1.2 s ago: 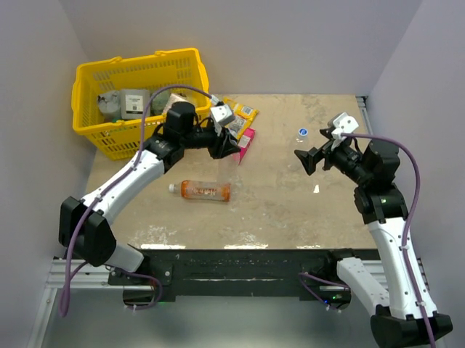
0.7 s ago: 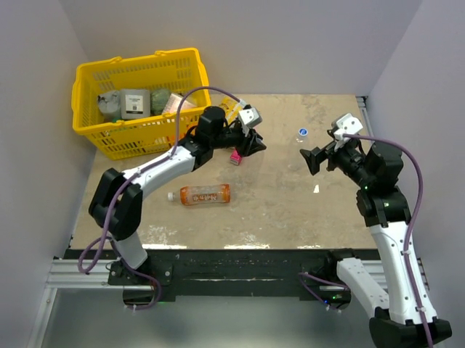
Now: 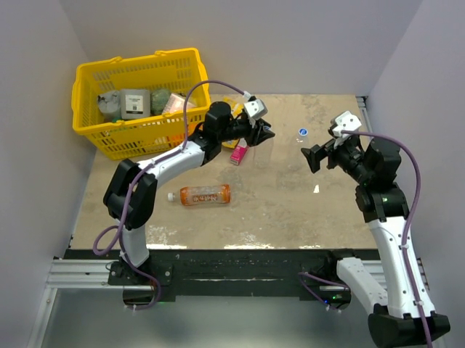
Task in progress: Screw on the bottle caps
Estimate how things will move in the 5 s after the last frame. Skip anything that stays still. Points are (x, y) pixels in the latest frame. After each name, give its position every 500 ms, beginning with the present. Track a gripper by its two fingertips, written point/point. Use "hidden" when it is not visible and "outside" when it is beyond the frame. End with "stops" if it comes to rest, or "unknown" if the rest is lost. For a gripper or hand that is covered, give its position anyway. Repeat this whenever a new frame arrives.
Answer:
orange bottle with white cap: (201, 195) (201, 195) (201, 195) (201, 195) (201, 195) (201, 195) (201, 195) (201, 195) (201, 195) (203, 179) (206, 161)
robot's left gripper: (271, 127)/(275, 134) (271, 128)/(275, 135) (270, 130)/(274, 137) (268, 128)/(274, 140) (265, 125)/(276, 144) (253, 112)/(265, 130) (105, 60)/(144, 70) (77, 103)/(116, 102) (88, 104)/(124, 104) (99, 103)/(132, 103) (111, 99)/(142, 102)
robot's right gripper: (303, 148)/(328, 130) (303, 146)/(329, 129) (303, 145)/(328, 128) (302, 145)/(327, 128) (303, 145)/(327, 127) (305, 130)/(331, 110) (214, 147)/(219, 117) (177, 201)/(175, 177) (189, 207)/(187, 185) (188, 204)/(187, 188) (194, 162)/(198, 147)

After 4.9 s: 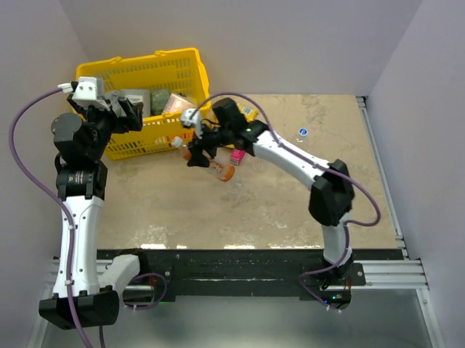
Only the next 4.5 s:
orange bottle with white cap: (205, 159) (209, 166) (212, 170) (214, 171) (219, 174) stops
robot's left gripper: (110, 100)/(141, 102) (116, 87)/(146, 93) (121, 90)/(149, 98) (134, 92)/(161, 102) (145, 92)/(171, 104) (148, 92)/(173, 104) (149, 98)/(174, 110) (150, 102)/(175, 114) (150, 104)/(174, 117) (142, 85)/(170, 97)
robot's right gripper: (187, 165)/(190, 149) (197, 159)/(202, 140) (199, 171)/(204, 156) (200, 170)/(205, 155) (206, 177)/(214, 158) (208, 180)/(216, 159) (210, 183)/(220, 161) (218, 188)/(228, 164) (237, 186)/(251, 162) (261, 136)/(286, 114)

